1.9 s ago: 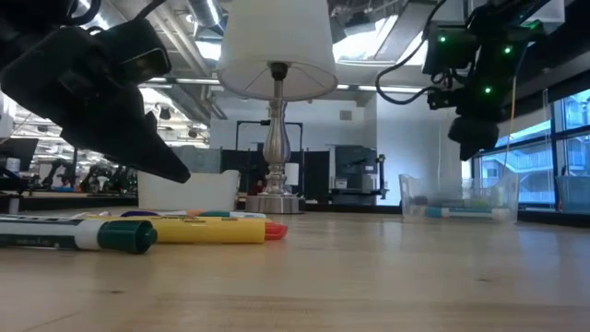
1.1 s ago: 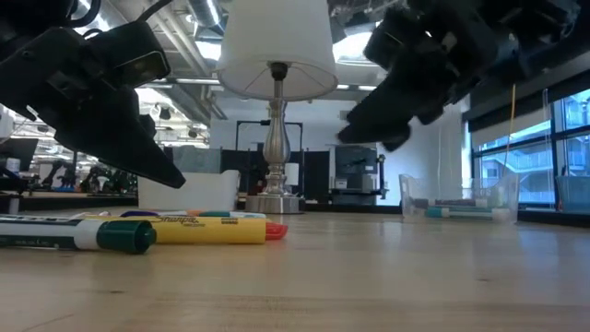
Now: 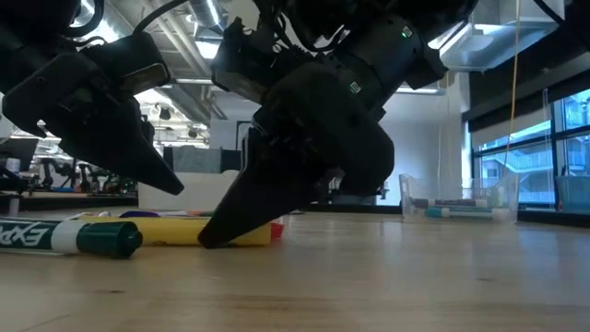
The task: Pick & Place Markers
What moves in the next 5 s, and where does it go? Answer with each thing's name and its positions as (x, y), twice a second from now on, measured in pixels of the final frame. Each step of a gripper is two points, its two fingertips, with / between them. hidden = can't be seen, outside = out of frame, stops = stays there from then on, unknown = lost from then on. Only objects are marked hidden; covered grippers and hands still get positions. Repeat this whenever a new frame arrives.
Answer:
yellow highlighter: (176, 231) (258, 191) (282, 167) (282, 157) (282, 155) (236, 138) (189, 145) (171, 155) hidden hidden hidden
dark green Expo marker: (51, 236) (51, 236) (59, 235) (71, 231) (74, 231) (66, 233) stops
robot's left gripper: (181, 191)/(179, 190) (186, 186)/(185, 185) (223, 127)/(217, 123) (270, 159)/(269, 162) (269, 165)/(269, 166) (232, 146)/(234, 150) (177, 134)/(179, 137) (161, 154)/(165, 158) (168, 160)/(176, 167) (132, 166)/(120, 154) (39, 122)/outside
robot's right gripper: (221, 265)/(221, 260) (284, 201)/(281, 197) (310, 175)/(309, 170) (294, 163)/(293, 158) (295, 162)/(294, 157) (336, 192)/(332, 174) (372, 207)/(368, 186) (355, 212)/(353, 191) (354, 212)/(352, 191) (416, 233)/(401, 209) (401, 140)/(388, 149)

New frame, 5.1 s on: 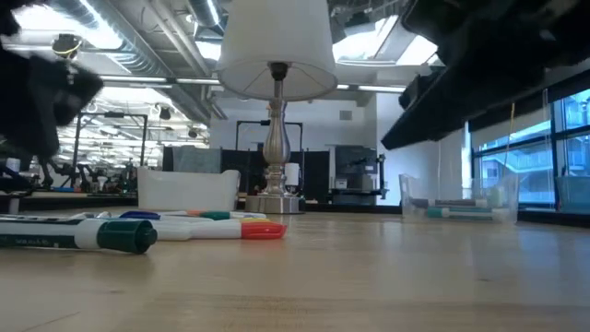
dark green Expo marker: (65, 233) (87, 226) (86, 226) (92, 222) (129, 204) (203, 171) (232, 146) (238, 141) (301, 118) (379, 105) (419, 130)
robot's left gripper: (49, 158)/outside (35, 250)/outside (93, 168)/(58, 173) (57, 224)/(18, 238) (88, 214)/(75, 217) (179, 185)/(171, 190) (211, 157)/(206, 160) (209, 157)/(205, 159) (223, 153)/(221, 155) (211, 166)/(210, 168) (218, 159)/(220, 162)
robot's right gripper: (404, 123)/(384, 141) (391, 125)/(372, 142) (391, 117)/(371, 137) (393, 119)/(371, 136) (342, 56)/(331, 86) (276, 114)/(279, 133) (257, 125)/(264, 137) (259, 127)/(261, 130) (311, 115)/(312, 116) (410, 92)/(413, 90) (452, 114)/(456, 112)

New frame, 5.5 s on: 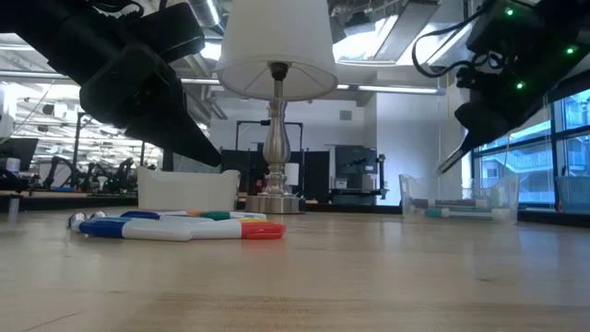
dark green Expo marker: (458, 156) (444, 153) (454, 189) (456, 202) stops
teal highlighter: hidden hidden hidden hidden hidden hidden (18, 213) (153, 156) (193, 149) hidden hidden
white marker with navy cap: (77, 221) (77, 221) (77, 221) (77, 221) (77, 221) (77, 221) (77, 221) (57, 222) stops
robot's left gripper: (218, 159)/(220, 162) (213, 162)/(213, 165) (214, 161)/(212, 166) (176, 170)/(160, 168) outside outside (25, 216)/(13, 219) (155, 157)/(153, 161) (188, 145)/(189, 152) (155, 163)/(158, 167) outside
robot's right gripper: (463, 149)/(466, 146) (450, 146)/(454, 144) (442, 159)/(450, 157) (407, 124)/(415, 136) (403, 136)/(410, 148) (395, 145)/(402, 155) (389, 133)/(395, 146) (389, 132)/(394, 145) (390, 133)/(395, 146) stops

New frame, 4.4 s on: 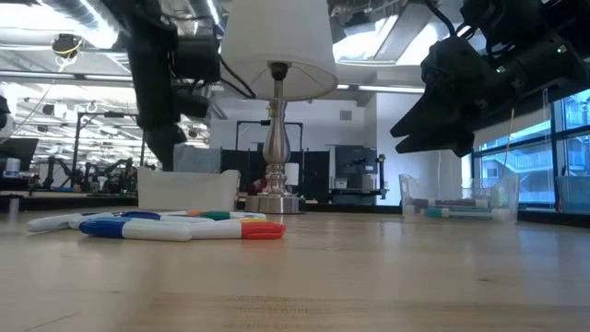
bright green highlighter: hidden hidden hidden hidden (23, 218) (137, 187) (134, 189) (93, 199) (53, 210) (16, 209) (1, 208)
white marker with navy cap: (57, 222) (57, 222) (57, 222) (57, 222) (56, 224) (86, 220) (91, 219) (86, 220) stops
white marker with turquoise cap: hidden hidden hidden hidden (9, 231) (135, 224) (166, 222) stops
robot's left gripper: (165, 157)/(168, 166) (4, 166)/outside outside outside outside (168, 191)/(164, 195) (198, 153)/(199, 159) (190, 152)/(192, 160) (161, 168)/(162, 174) (78, 179)/(84, 187) (11, 180)/(18, 194)

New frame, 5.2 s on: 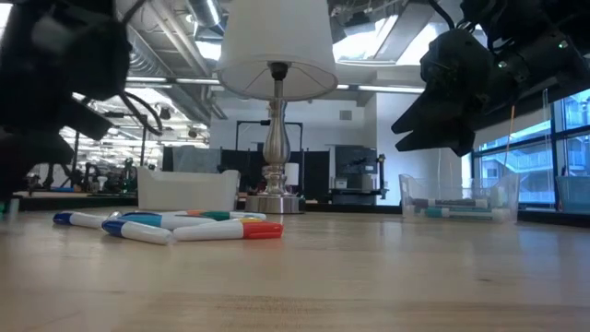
robot's left gripper: outside outside outside outside outside outside outside outside outside (32, 162)/(34, 167) outside/(29, 175)

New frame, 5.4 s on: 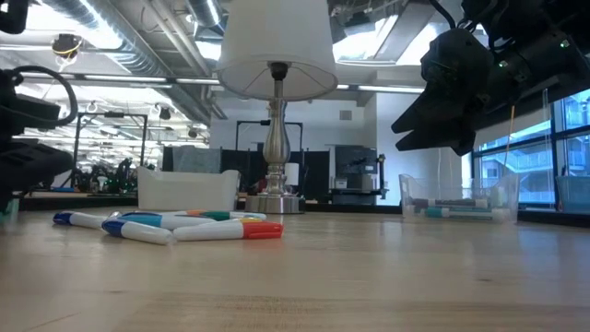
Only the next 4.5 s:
bright green highlighter: (2, 212) (40, 208) (112, 180) (184, 152) (187, 171) hidden hidden hidden hidden hidden
robot's left gripper: outside outside (94, 148)/(100, 151) (170, 152)/(174, 155) (176, 151)/(178, 158) (175, 156)/(177, 162) (22, 175)/(11, 175) outside outside outside
robot's right gripper: (393, 130)/(397, 146) (393, 130)/(397, 146) (391, 128)/(395, 144) (391, 129)/(395, 144) (394, 134)/(398, 148) (394, 134)/(398, 148) (394, 133)/(398, 148) (387, 118)/(390, 135) stops

